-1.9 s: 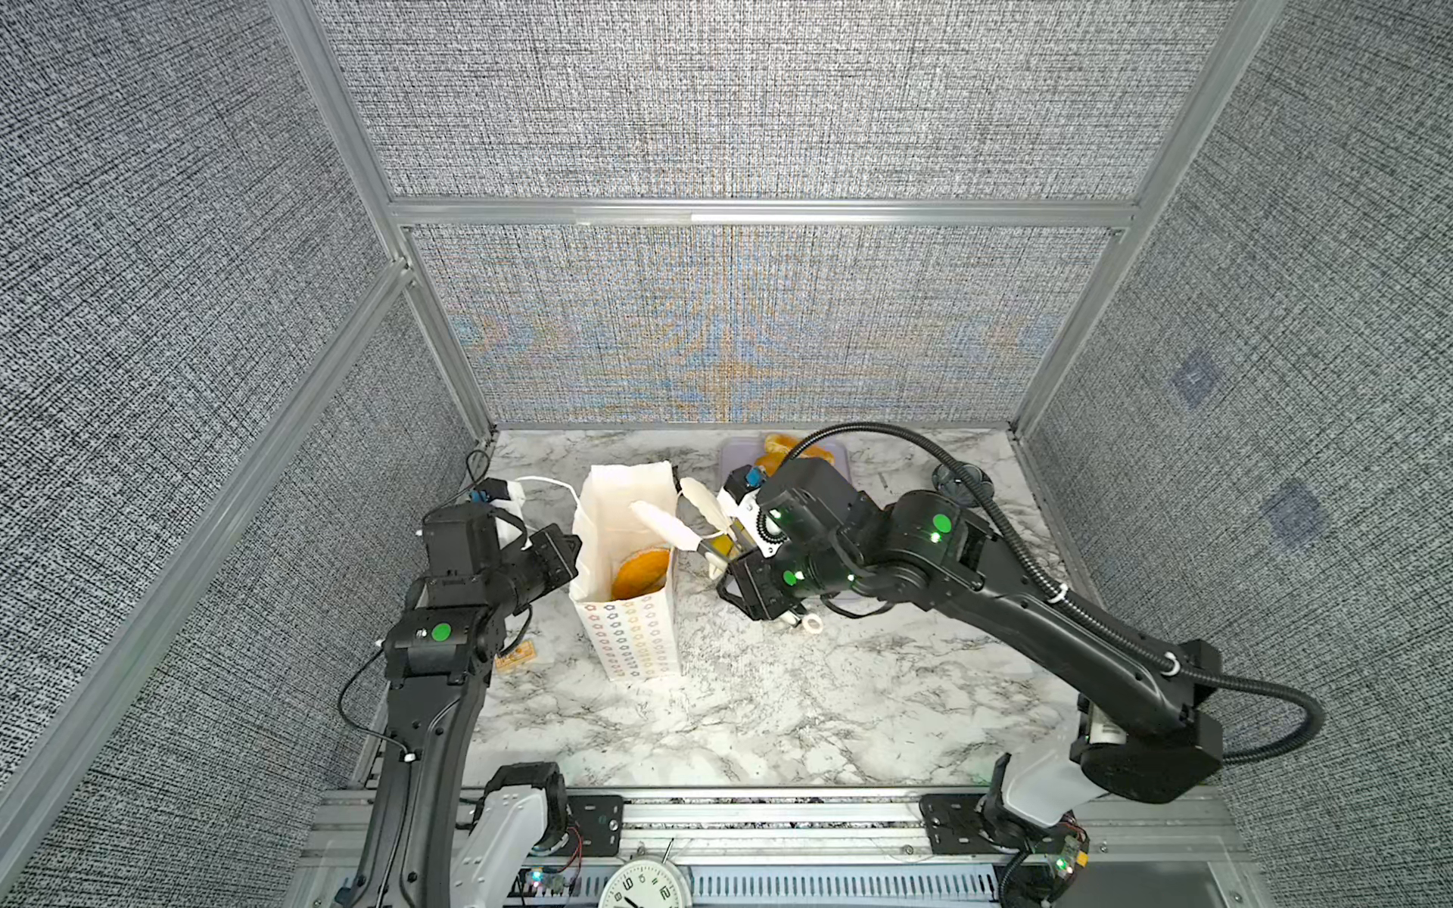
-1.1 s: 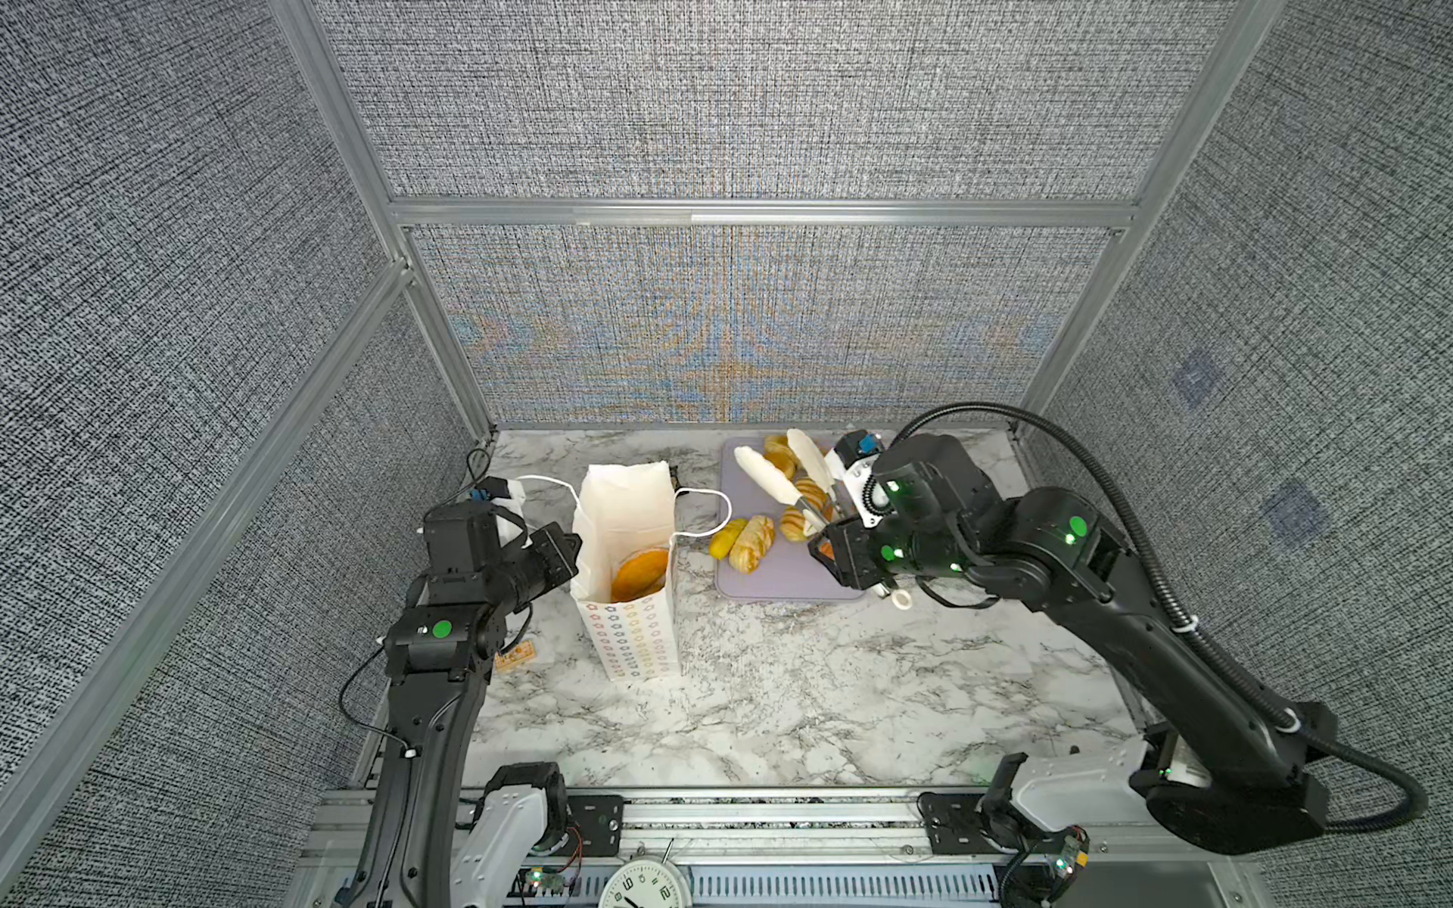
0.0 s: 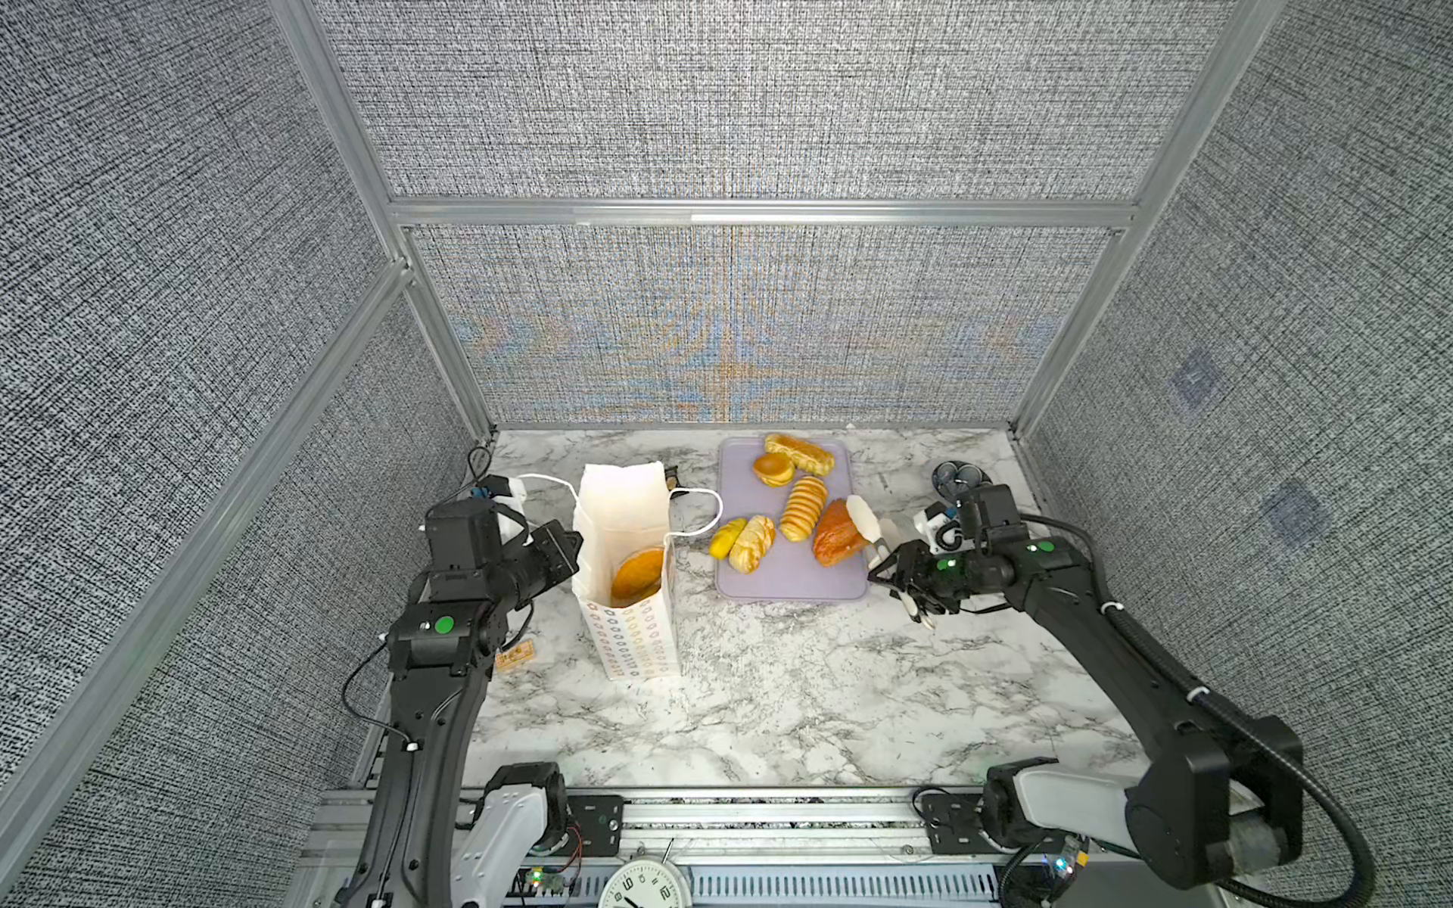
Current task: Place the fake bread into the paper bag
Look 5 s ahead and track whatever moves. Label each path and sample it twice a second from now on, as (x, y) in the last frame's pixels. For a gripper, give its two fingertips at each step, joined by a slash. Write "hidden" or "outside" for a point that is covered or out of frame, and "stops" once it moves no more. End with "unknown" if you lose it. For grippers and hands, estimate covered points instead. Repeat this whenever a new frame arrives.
orange-brown croissant: (835, 533) (838, 531) (840, 531) (840, 531) (840, 531) (840, 531) (840, 529) (835, 527) (840, 529) (841, 521) (840, 504)
white-tipped tongs: (885, 556) (874, 574) (867, 577) (865, 580) (863, 583) (858, 583) (856, 570) (863, 570) (872, 574) (877, 571) (880, 560)
robot's right gripper: (868, 578)/(888, 592) (857, 593)/(873, 610) (850, 593)/(865, 610) (842, 596)/(858, 613) (844, 600)/(859, 618) (840, 597)/(854, 615) (838, 583)/(850, 602) (842, 581)/(850, 594) (852, 587)/(859, 597) (855, 590)/(861, 598) (860, 579)/(866, 585)

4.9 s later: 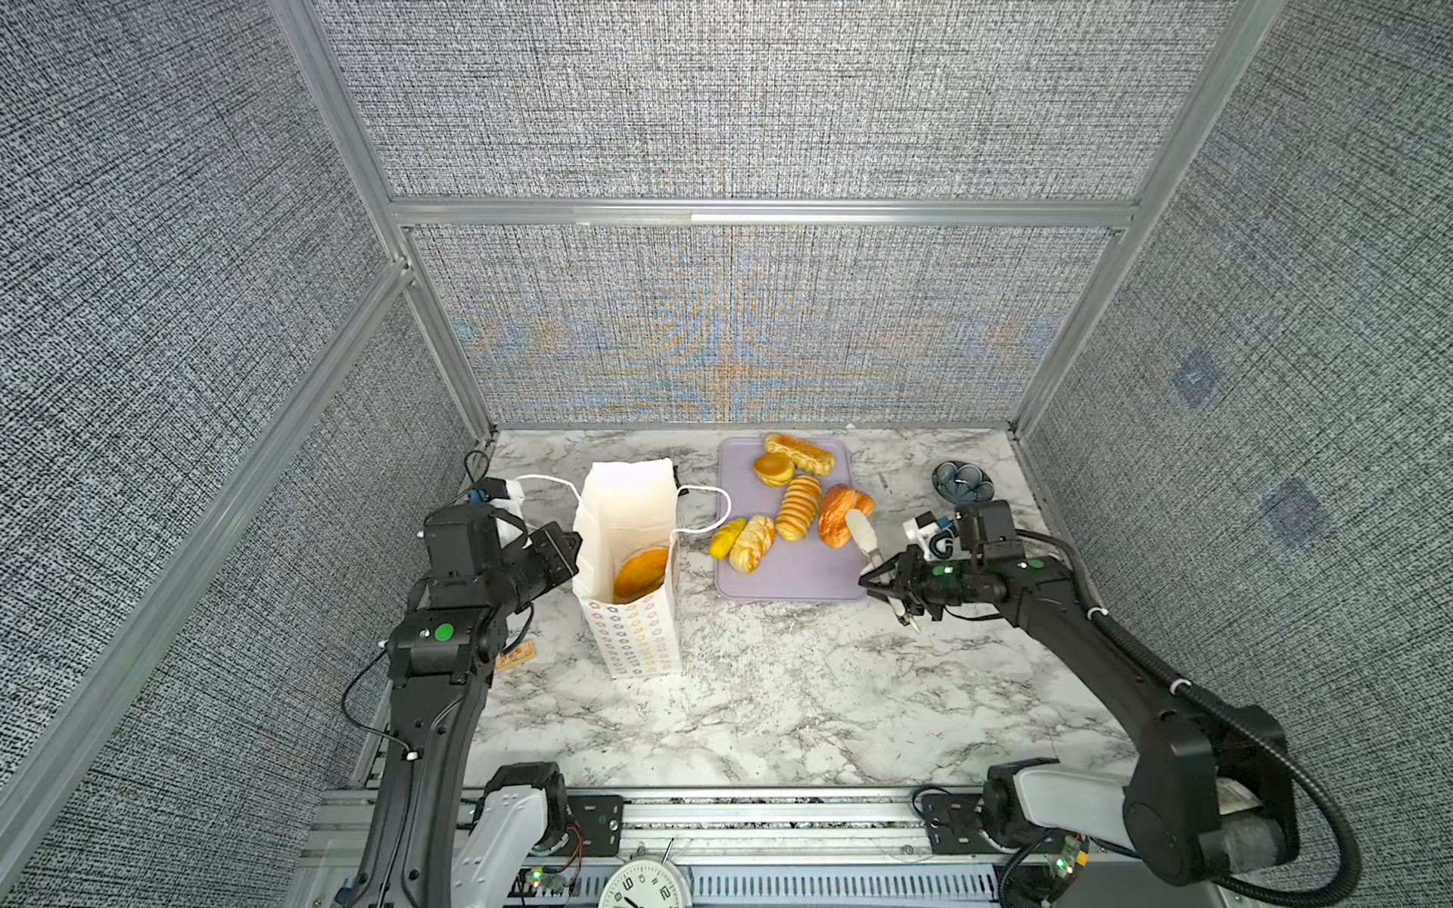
orange-brown croissant: (842, 515) (831, 461) (797, 427) (740, 422) (679, 445) (650, 466) (643, 487) (636, 507) (636, 577) stops
white-tipped tongs: (881, 567) (876, 529) (858, 508) (817, 506) (769, 526) (742, 539) (731, 548) (720, 557) (717, 561) (731, 547) (790, 524)
robot's right gripper: (859, 582)/(866, 589) (856, 549)/(863, 554) (837, 531)/(844, 534) (797, 535)/(804, 536) (752, 557)/(761, 554) (723, 571)/(734, 565) (712, 587)/(723, 580) (713, 592)/(725, 585) (709, 594)/(729, 583) (721, 582)/(740, 570) (776, 549)/(796, 539)

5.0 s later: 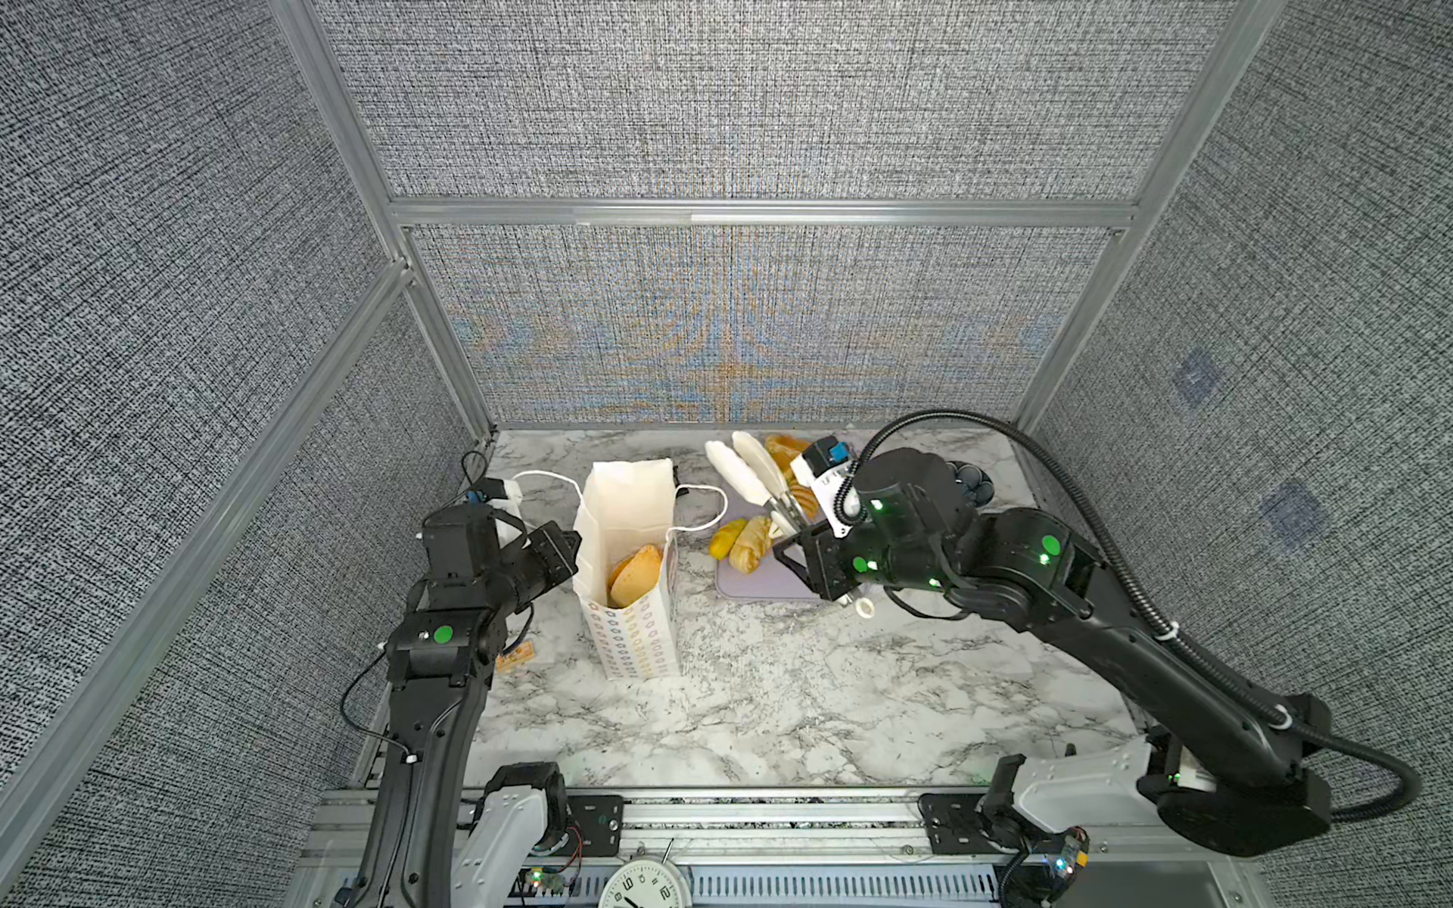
white-tipped tongs: (790, 524) (849, 528) (842, 553) (818, 570) (798, 575) (788, 577) (785, 577) (782, 578) (783, 579) (791, 577) (803, 573)
robot's right gripper: (776, 549)/(796, 539) (841, 545)/(860, 545) (830, 577)/(846, 582) (802, 596)/(818, 605) (783, 600)/(801, 612) (777, 599)/(796, 612) (772, 599)/(790, 612) (768, 597)/(785, 611) (769, 594)/(783, 606) (776, 595)/(788, 606) (786, 592)/(798, 602)

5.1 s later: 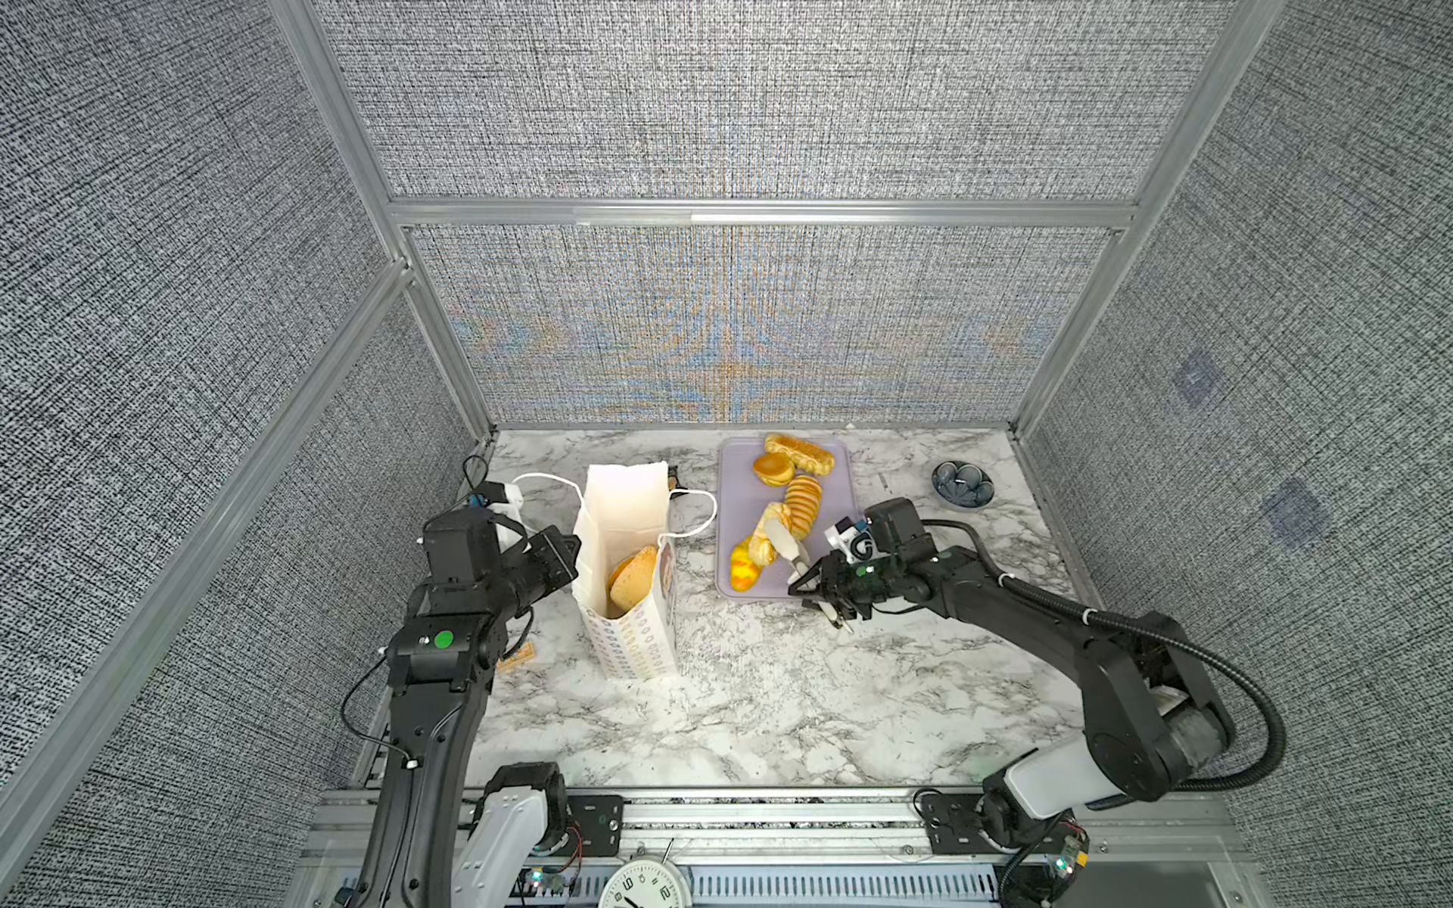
pale braided bread: (770, 533) (779, 518) (783, 490) (788, 461) (765, 436) (719, 439) (672, 451) (636, 491) (629, 533) (629, 575) (631, 583)
white-tipped tongs: (806, 572) (816, 562) (824, 540) (835, 522) (822, 503) (790, 510) (754, 523) (720, 553) (710, 563) stops
robot's right gripper: (789, 591)/(801, 601) (799, 584)/(811, 593) (806, 562)/(818, 570) (813, 541)/(825, 548) (803, 524)/(814, 528) (771, 539)/(781, 538) (736, 553)/(748, 548) (708, 582)/(721, 574) (703, 605)/(718, 594) stops

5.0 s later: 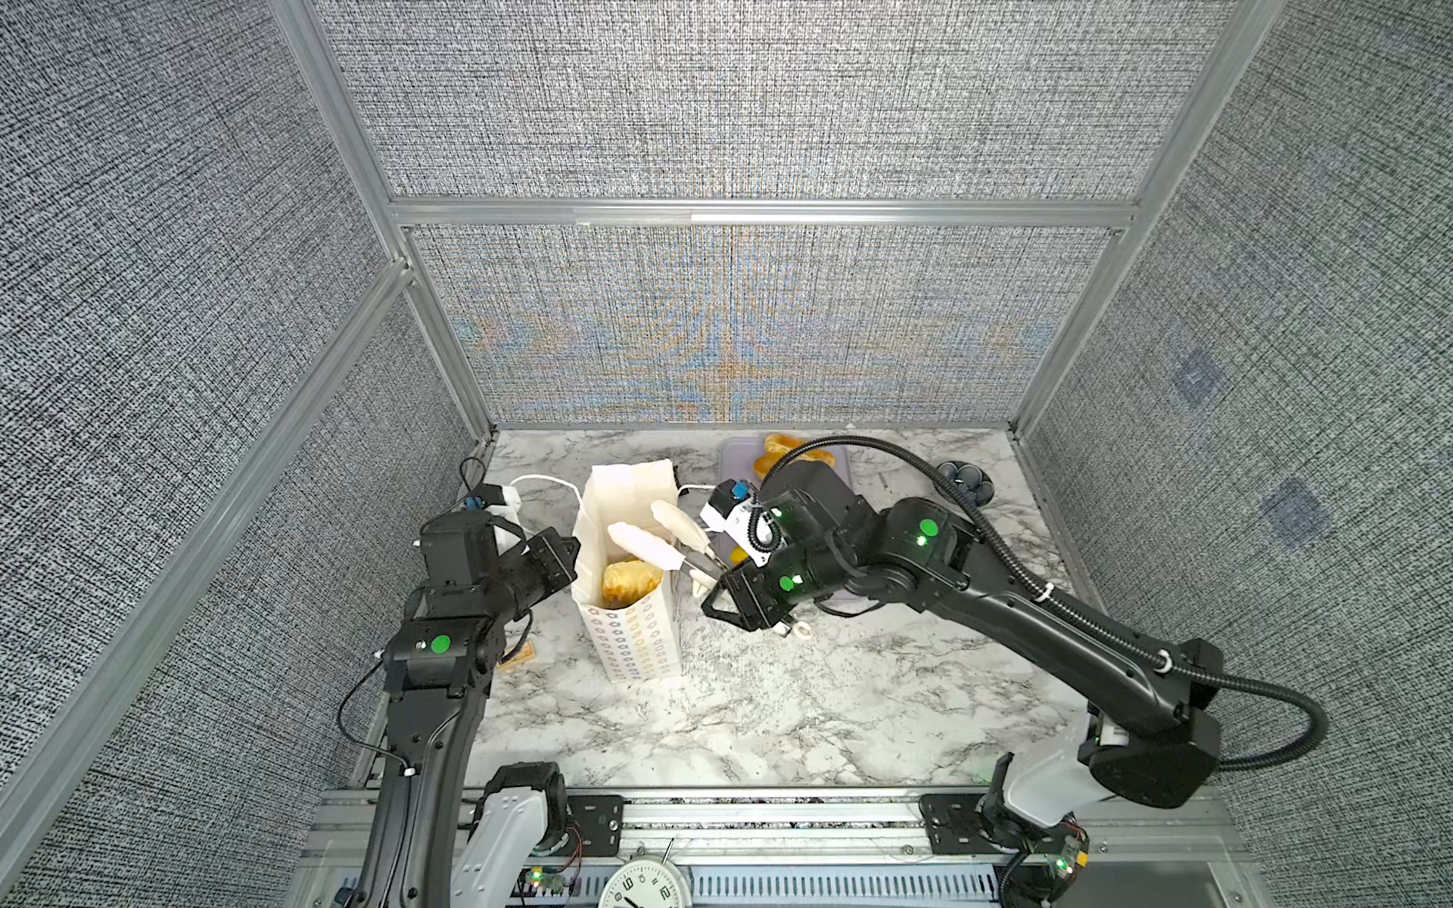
white-tipped tongs: (711, 567) (727, 559) (791, 533) (820, 542) (801, 568) (780, 584) (774, 589) (776, 593) stops
robot's right gripper: (705, 609)/(727, 592) (714, 600)/(737, 583) (775, 562)/(800, 550) (806, 562)/(831, 561) (784, 591)/(807, 595) (770, 611)/(791, 616) stops

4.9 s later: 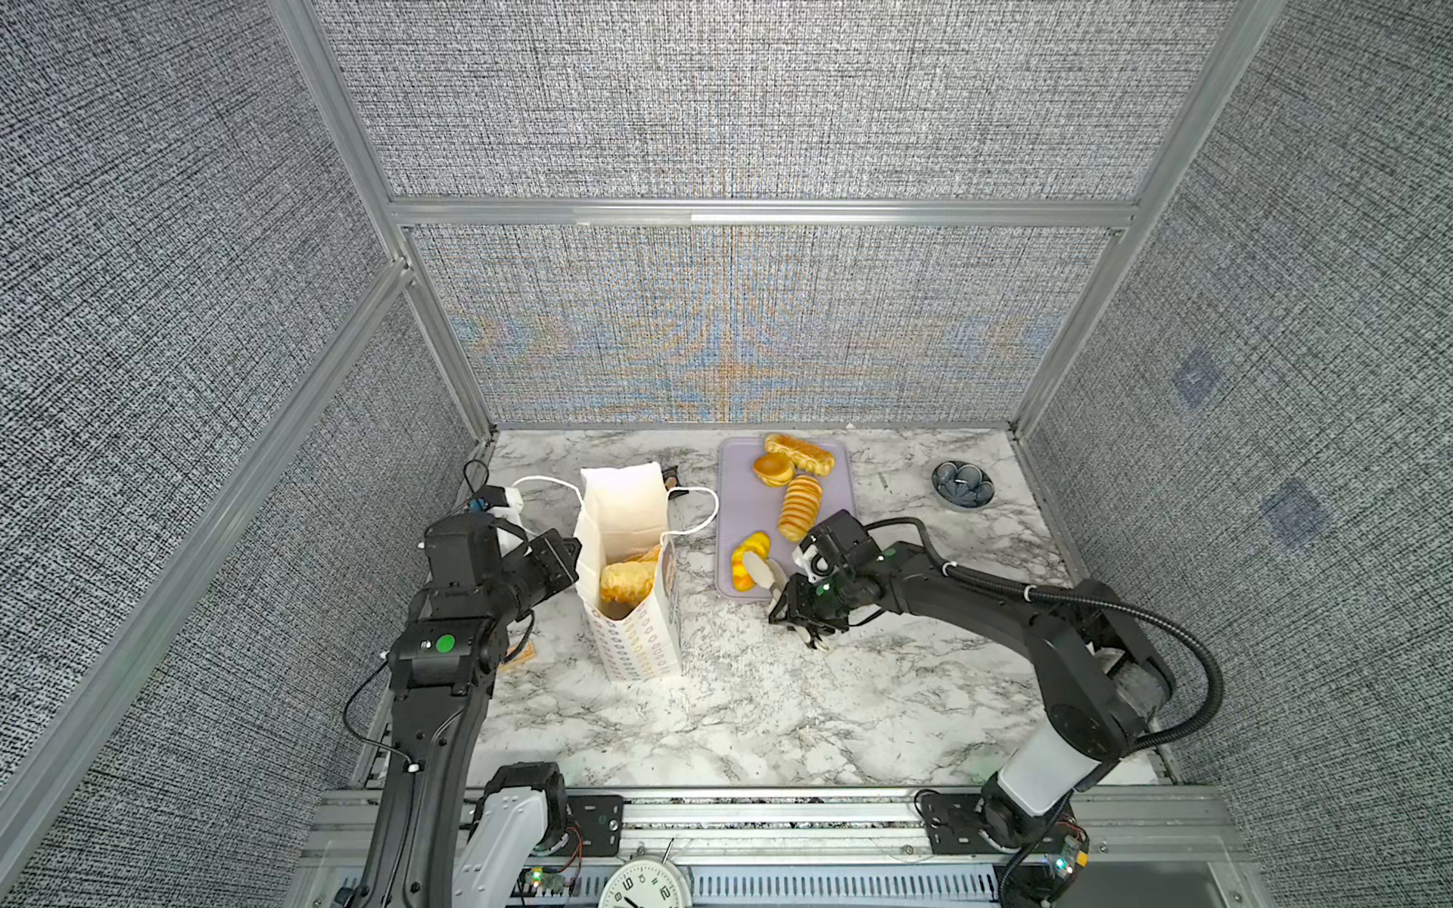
yellow croissant: (749, 561) (758, 552) (767, 540) (776, 525) (789, 495) (796, 466) (793, 441) (767, 424) (699, 428) (656, 459) (642, 480)
white-tipped tongs: (781, 599) (790, 592) (799, 586) (812, 575) (830, 555) (840, 533) (844, 518) (828, 508) (779, 512) (747, 531) (733, 545)
robot's right gripper: (770, 620)/(786, 626) (779, 613)/(792, 618) (787, 605)/(799, 610) (797, 595)/(809, 600) (812, 573)/(824, 578) (822, 551)/(834, 554) (828, 536)/(840, 538) (811, 526)/(821, 527) (763, 537)/(774, 533) (734, 561)/(745, 554) (720, 575)/(731, 568)

